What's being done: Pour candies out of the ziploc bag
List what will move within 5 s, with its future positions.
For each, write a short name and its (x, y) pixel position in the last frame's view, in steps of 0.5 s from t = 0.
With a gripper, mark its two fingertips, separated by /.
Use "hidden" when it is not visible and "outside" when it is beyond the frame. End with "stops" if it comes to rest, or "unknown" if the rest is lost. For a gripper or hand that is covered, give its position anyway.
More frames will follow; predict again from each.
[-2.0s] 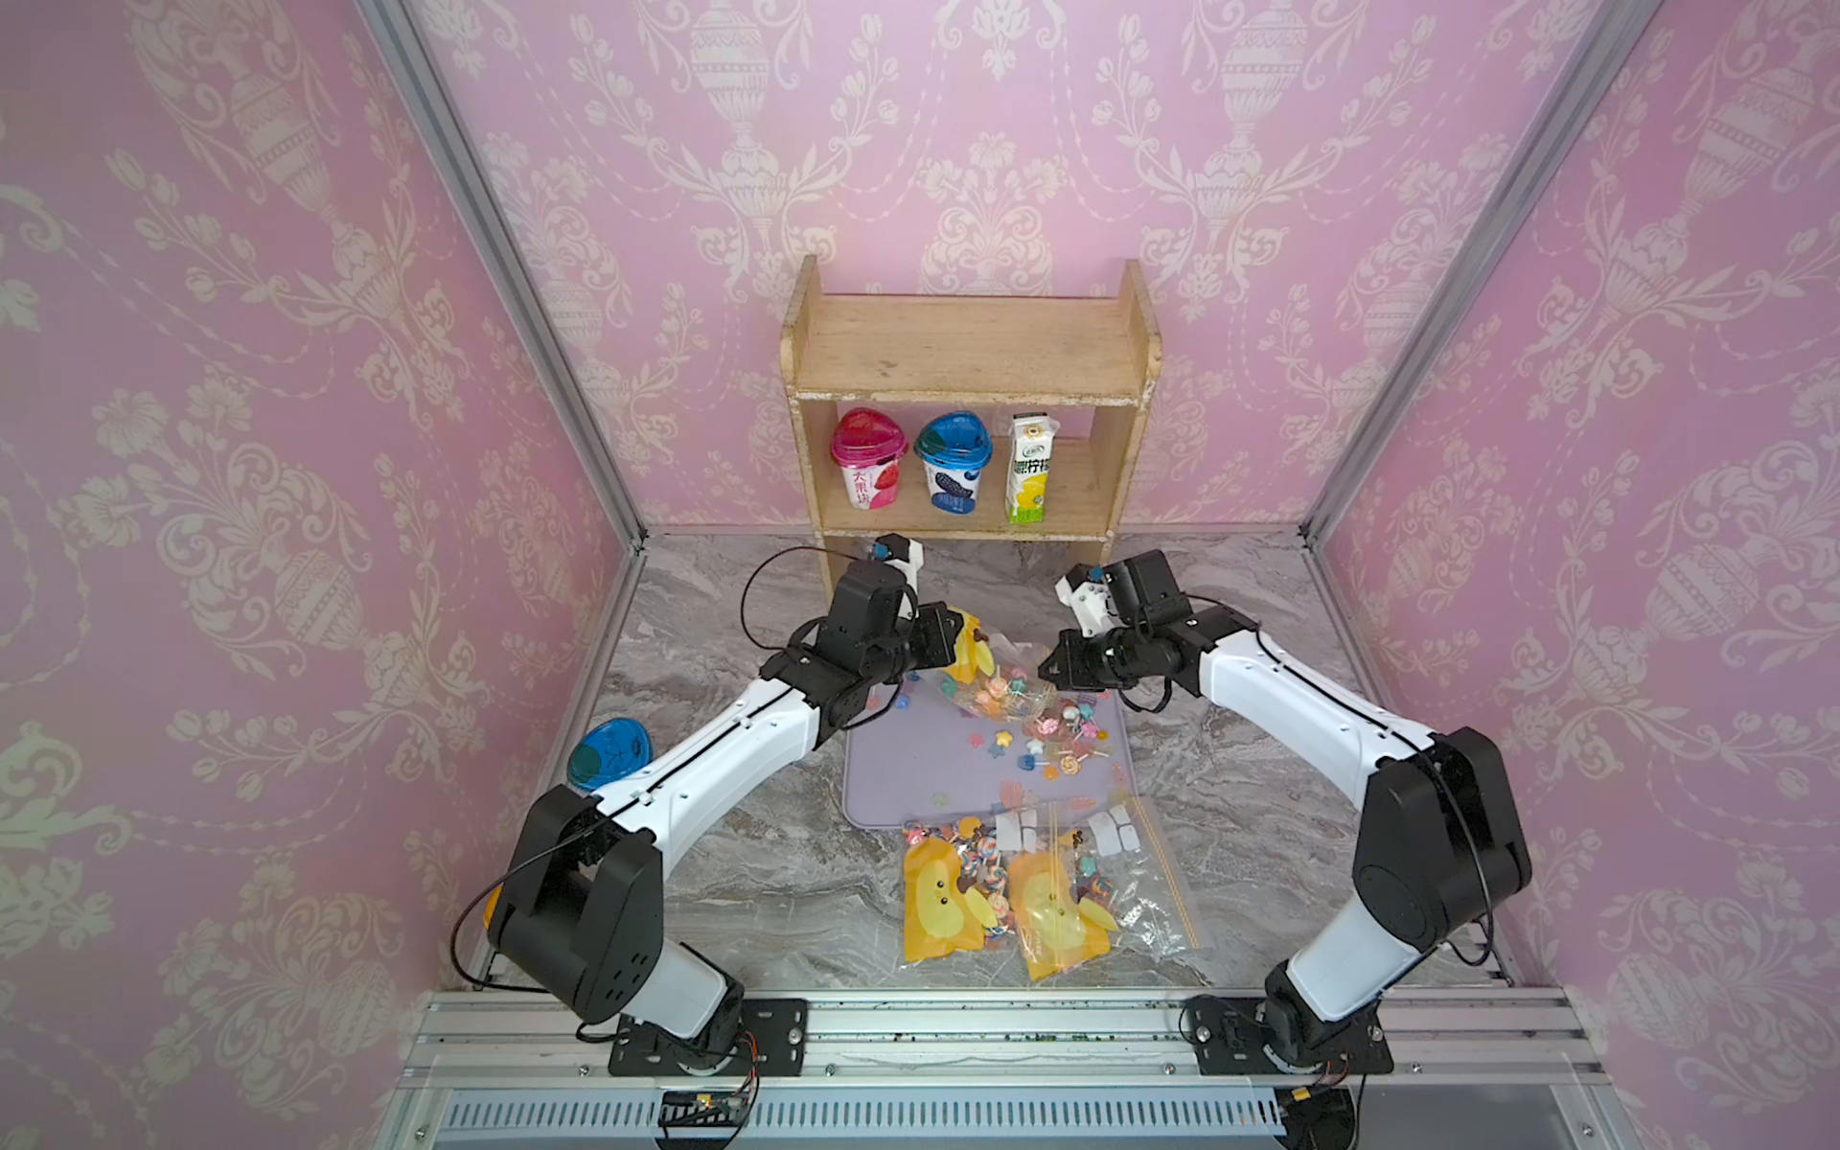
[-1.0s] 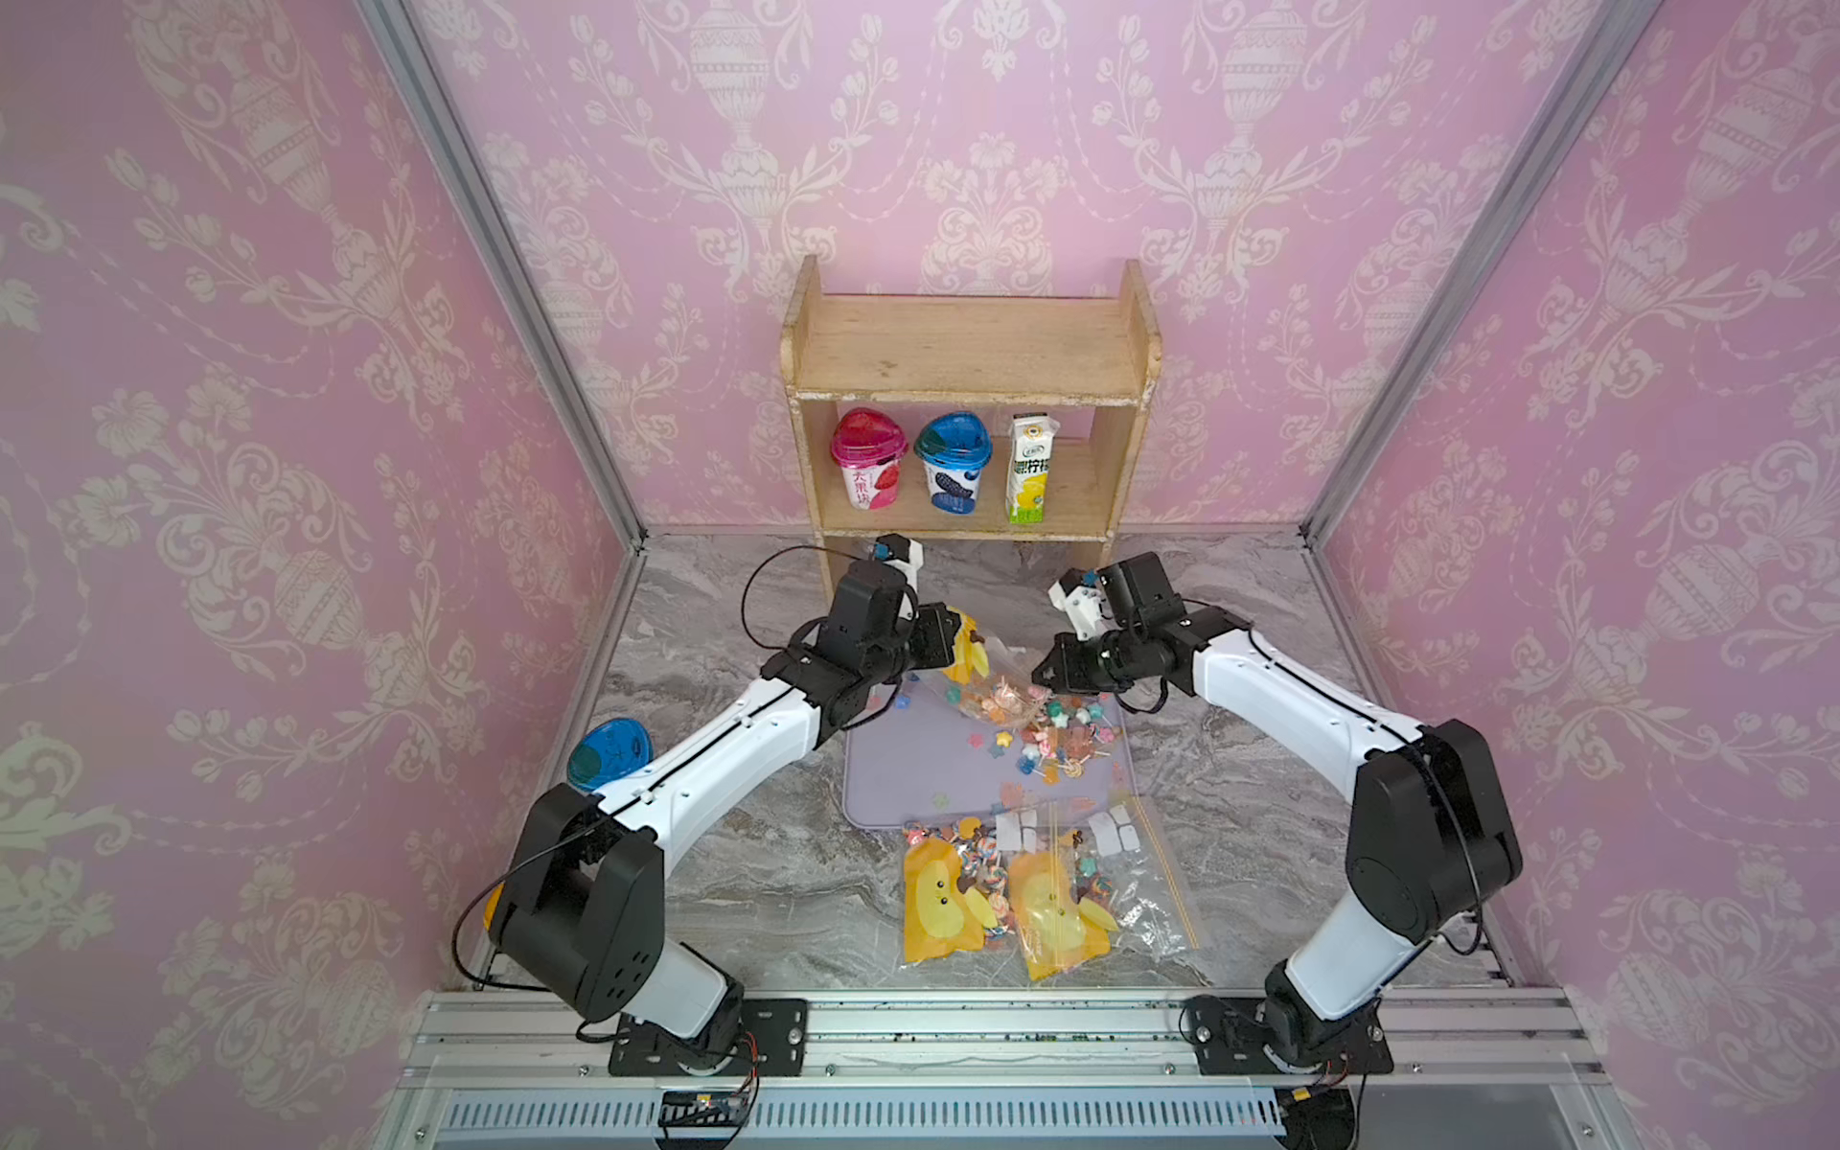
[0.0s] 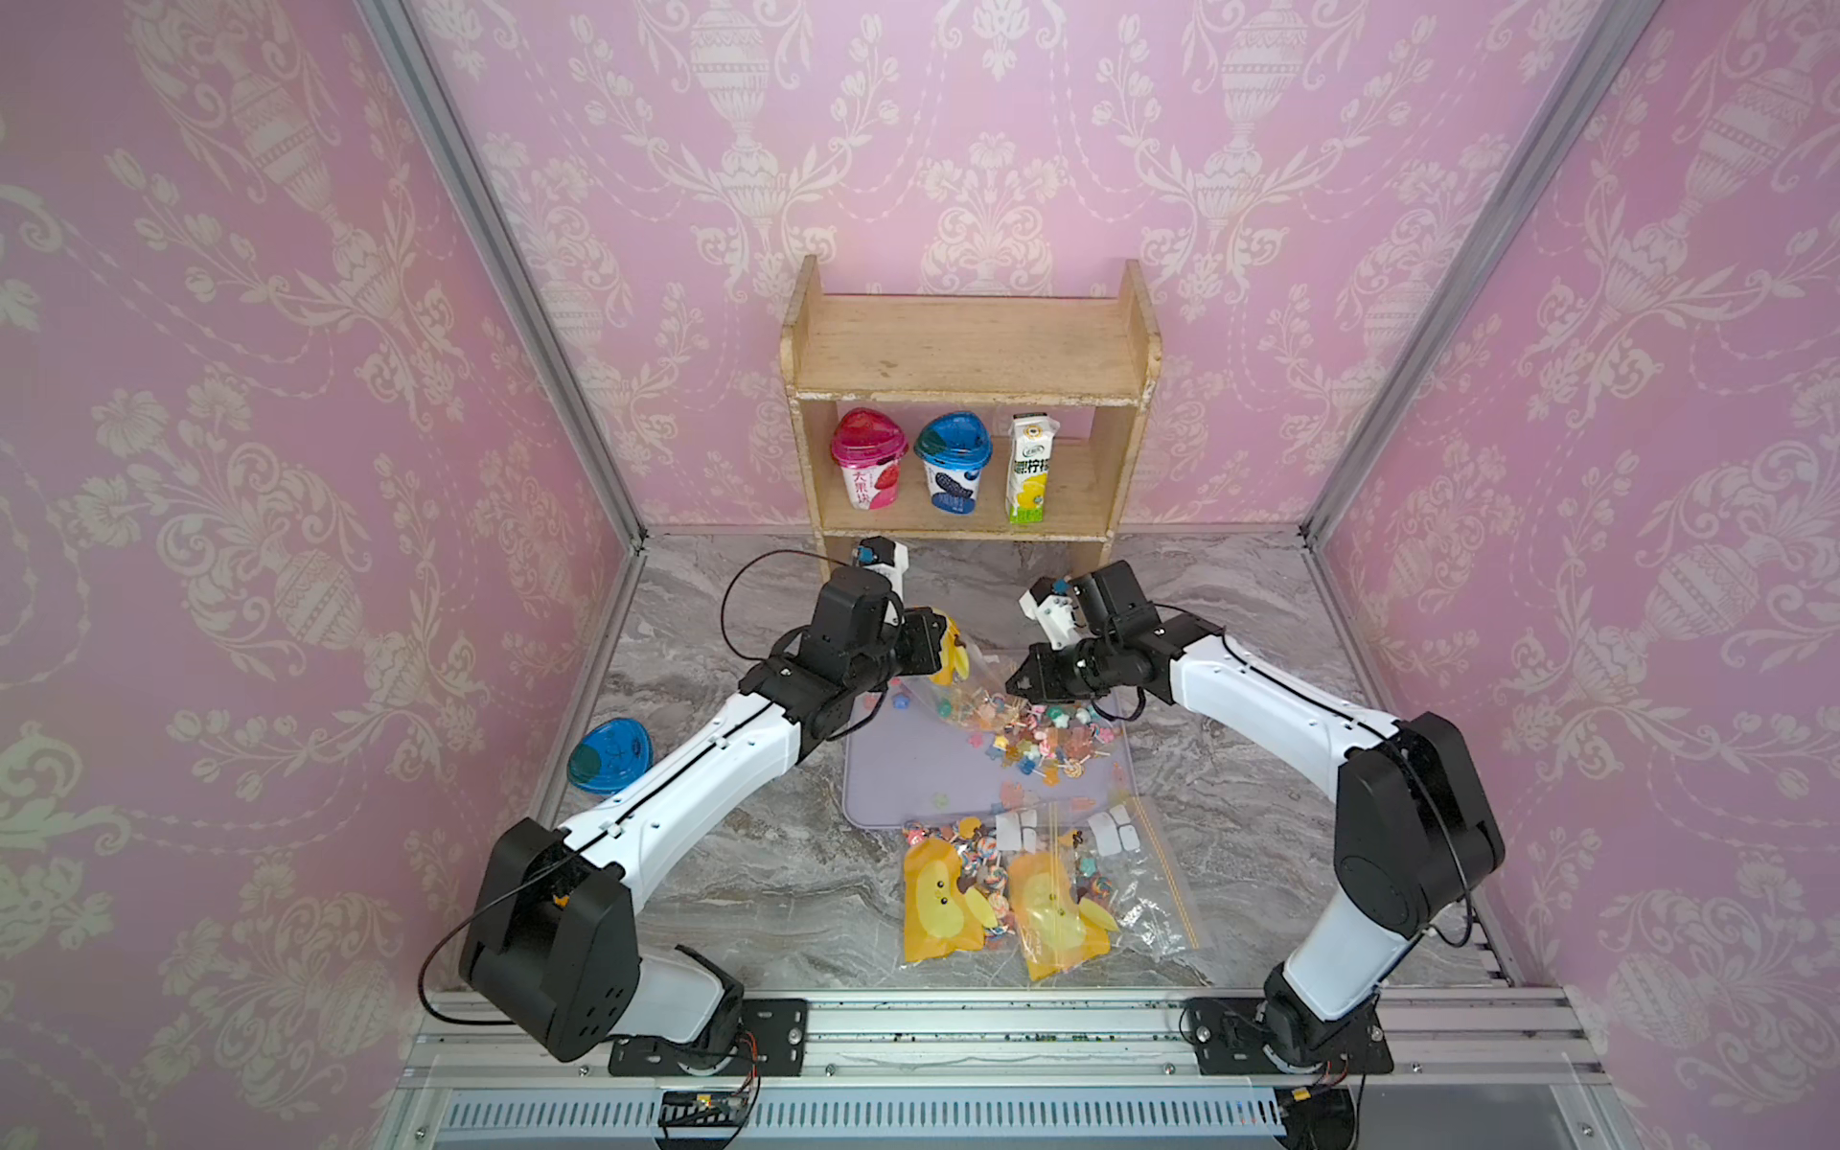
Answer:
ziploc bag with yellow print: (969, 673) (960, 673) (957, 673) (951, 670) (947, 670) (944, 670) (942, 669) (940, 666) stops

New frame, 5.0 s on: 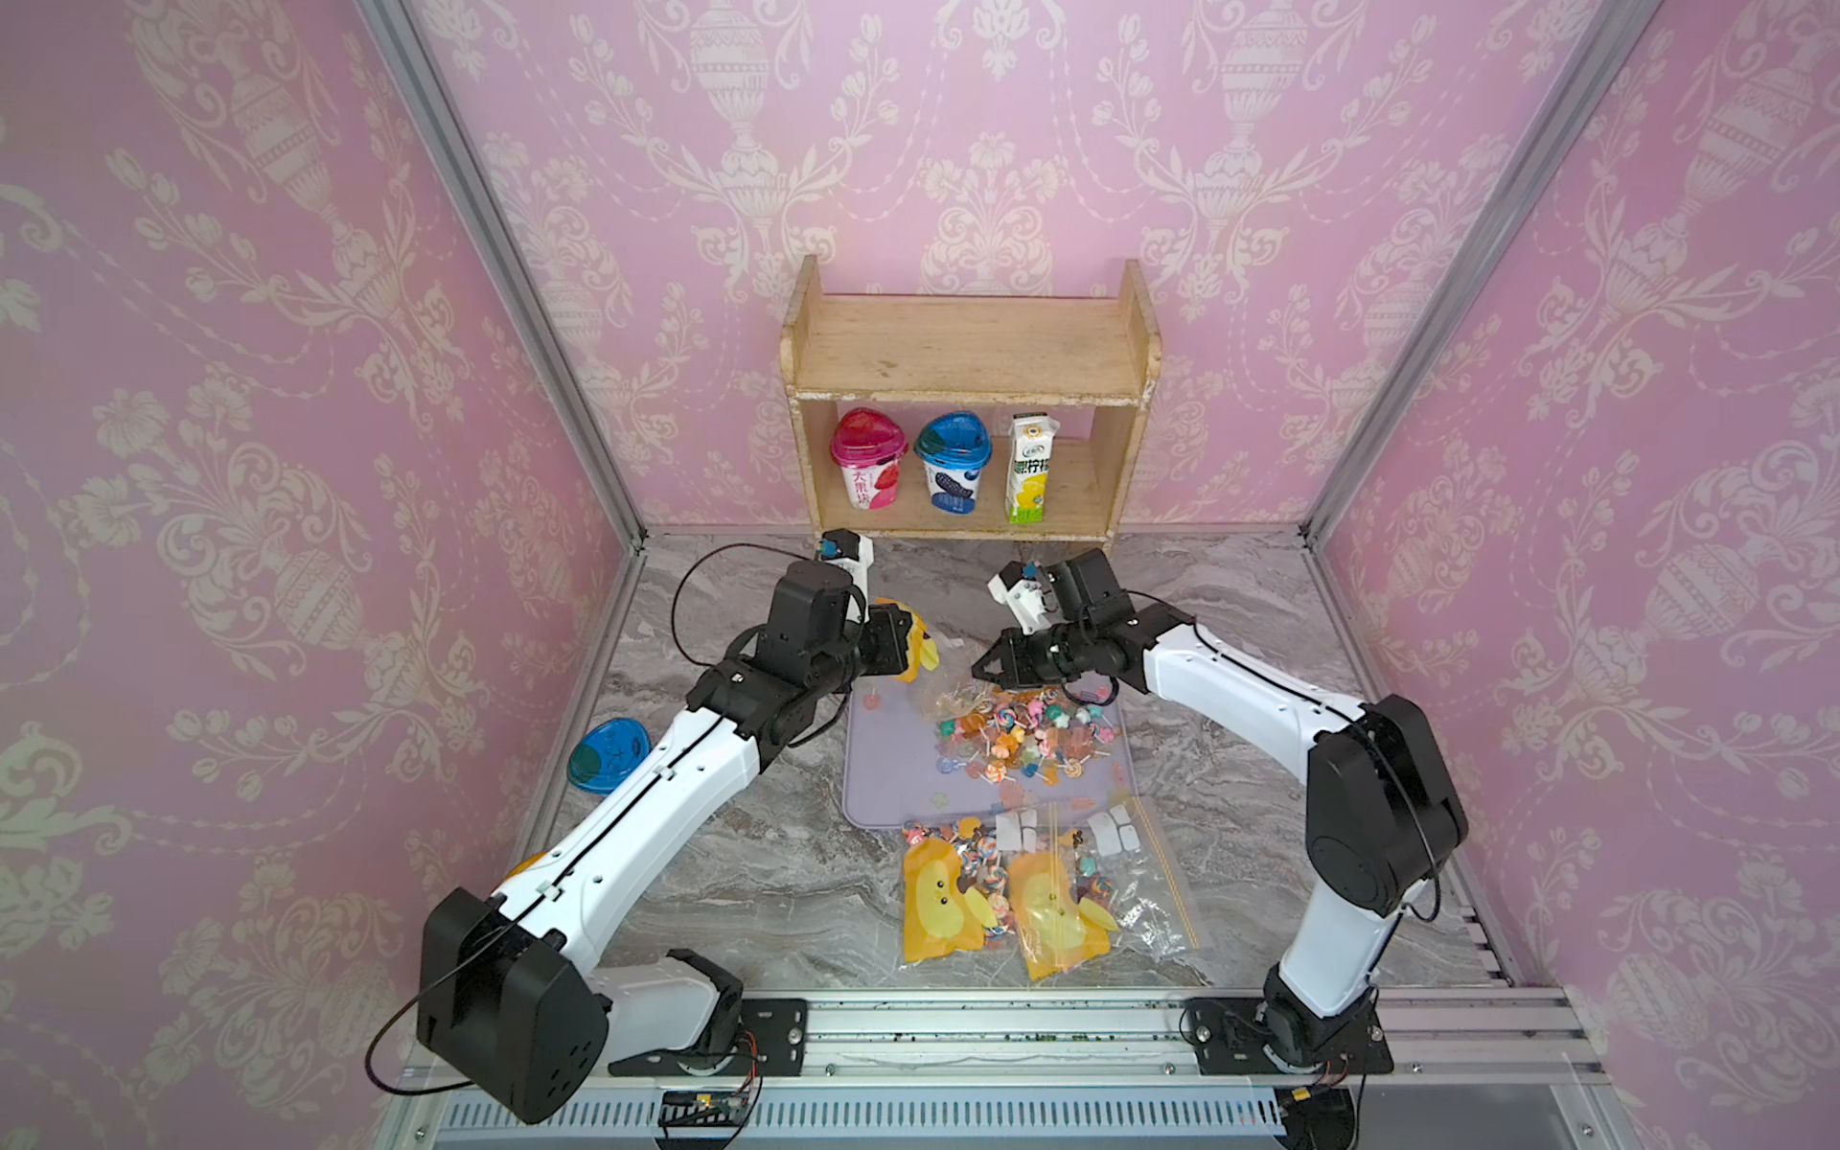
ziploc bag with yellow print: (931, 658) (933, 671) (935, 682) (940, 687) (944, 694) (946, 701) (947, 699) (949, 692) (952, 677) stops
robot's left gripper: (901, 619)/(907, 618) (902, 617)/(908, 617) (911, 633)/(917, 632) (913, 644)/(919, 644) (910, 655)/(933, 655) (917, 667)/(917, 667) (925, 659)/(925, 659) (925, 651)/(925, 651) (921, 635)/(921, 635) (913, 650)/(913, 650) (904, 634)/(905, 634)
robot's right gripper: (976, 671)/(977, 671) (966, 677)/(967, 677) (966, 688)/(966, 688) (971, 699)/(972, 700) (979, 713)/(979, 713) (981, 716)/(982, 716) (977, 710)/(977, 710) (981, 707)/(981, 707) (989, 694)/(991, 694) (998, 703)/(1007, 702) (1003, 705)/(1027, 703)

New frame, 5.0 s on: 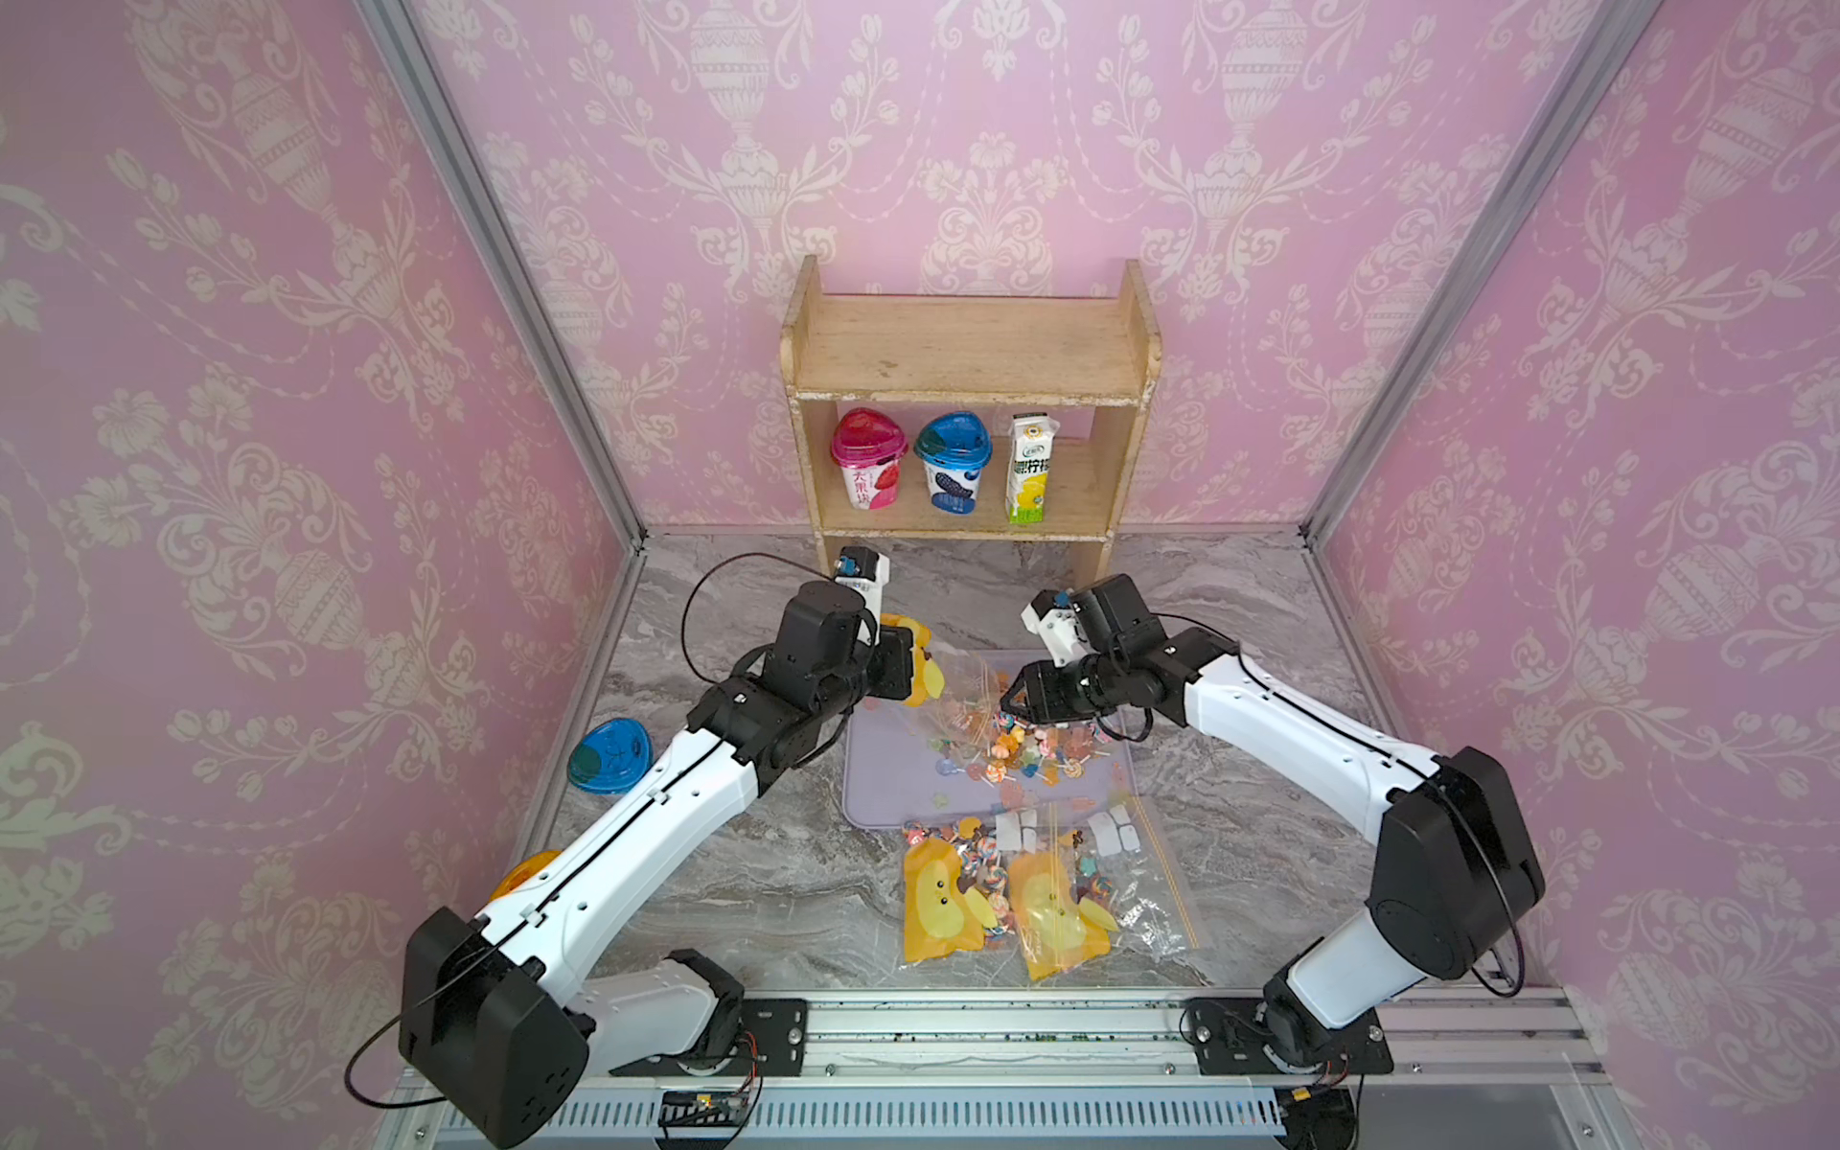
ziploc bag with yellow print: (946, 676) (915, 648) (865, 624) (800, 607) (750, 612) (730, 618) (730, 618) (730, 618) (733, 628) (735, 636) (731, 645)
robot's left gripper: (906, 636)/(907, 636) (880, 611)/(881, 611) (831, 591)/(832, 591) (756, 582)/(757, 582) (714, 596)/(714, 596) (691, 606)/(692, 606) (693, 618)/(693, 617) (699, 614)/(699, 614) (703, 643)/(730, 613) (674, 618)/(720, 574) (688, 634)/(742, 592)
robot's right gripper: (1003, 704)/(1026, 703) (1017, 715)/(1041, 713) (1029, 712)/(1054, 709) (1036, 713)/(1061, 710) (1032, 710)/(1080, 706) (1040, 703)/(1099, 698) (1046, 716)/(1105, 711) stops

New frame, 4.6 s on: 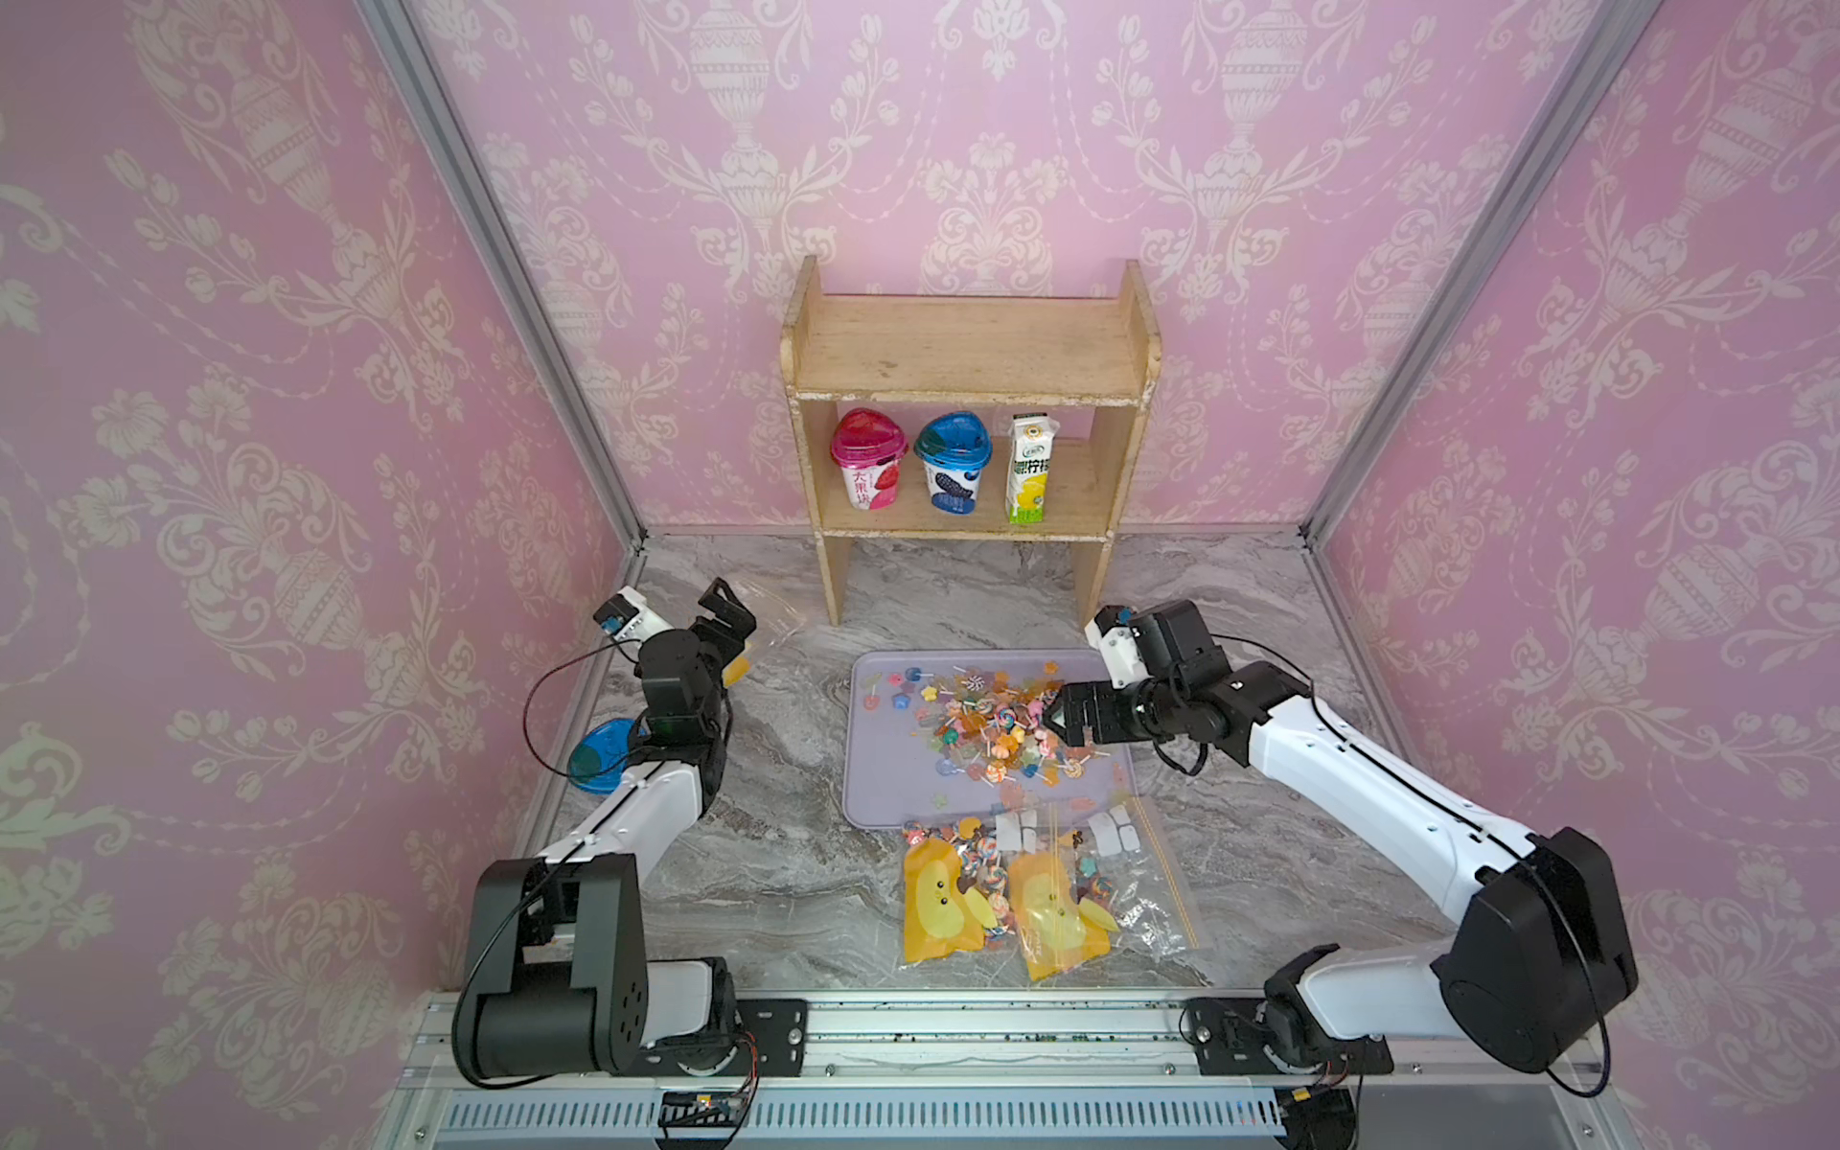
robot's left gripper: (675, 629)/(721, 583) (719, 626)/(778, 593) (853, 666)/(912, 662) (975, 744)/(1015, 757) (995, 764)/(1031, 777) (1010, 778)/(1035, 787) (1023, 806)/(1048, 816) stops
robot's right gripper: (1046, 718)/(1106, 713) (1053, 723)/(1111, 718) (1081, 758)/(1125, 755) (1101, 806)/(1131, 806) (1102, 835)/(1125, 836) (1096, 845)/(1112, 845) (1079, 855)/(1094, 854) (1073, 867)/(1086, 866) stops

